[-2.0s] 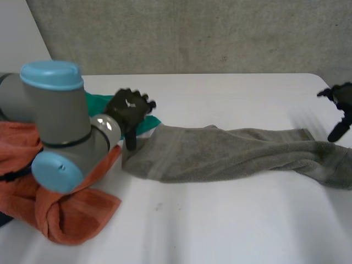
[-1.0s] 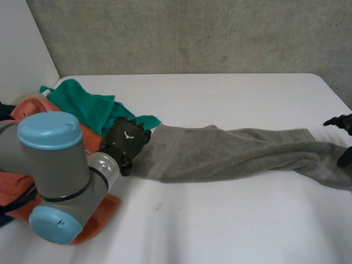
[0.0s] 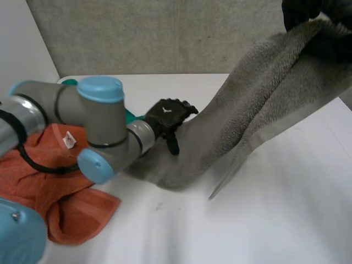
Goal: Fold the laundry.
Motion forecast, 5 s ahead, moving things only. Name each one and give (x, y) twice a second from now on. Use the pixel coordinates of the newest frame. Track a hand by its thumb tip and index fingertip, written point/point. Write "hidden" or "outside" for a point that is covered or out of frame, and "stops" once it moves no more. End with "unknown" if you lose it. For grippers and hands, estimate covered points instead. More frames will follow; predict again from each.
gray towel: (246, 104) (261, 114) (229, 144) (229, 120) (219, 126) (205, 131) (188, 135) (172, 139) (168, 145) (169, 147) (170, 139)
left robot hand: (175, 153)/(197, 112) (139, 87)/(144, 82) (163, 135)/(178, 89) (197, 158)/(210, 146) (158, 118)/(165, 75) (143, 120)/(148, 69) (144, 150)/(149, 106) (144, 180)/(151, 144) (133, 187)/(145, 144) (116, 153)/(131, 124) (112, 128)/(122, 113)
right robot hand: (306, 50)/(289, 32) (322, 21)/(312, 8) (278, 71)/(262, 61) (267, 31)/(255, 19) (259, 59)/(248, 46) (255, 84)/(246, 71) (256, 109)/(247, 96) (256, 133)/(248, 121) (261, 153)/(252, 142) (262, 161)/(253, 148) (269, 149)/(260, 138)

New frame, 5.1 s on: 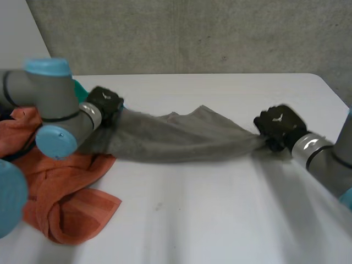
gray towel: (171, 137) (227, 117) (214, 122) (202, 127) (190, 133) (207, 123) (224, 113) (209, 64) (199, 127) (200, 136) (200, 136)
left robot hand: (112, 123)/(120, 112) (109, 103)/(115, 81) (114, 120)/(121, 95) (118, 136)/(126, 109) (122, 153)/(131, 123) (110, 110)/(115, 88) (97, 67)/(100, 53) (101, 32)/(108, 25) (122, 144)/(121, 131) (102, 158)/(114, 119) (100, 179)/(111, 148)
right robot hand: (270, 146)/(262, 135) (325, 70)/(313, 58) (307, 97)/(297, 85) (290, 124)/(280, 111) (273, 151)/(264, 137) (304, 99)/(296, 85) (335, 47)/(327, 32) (328, 31)/(318, 26) (285, 148)/(274, 136) (302, 148)/(288, 111) (311, 173)/(292, 139)

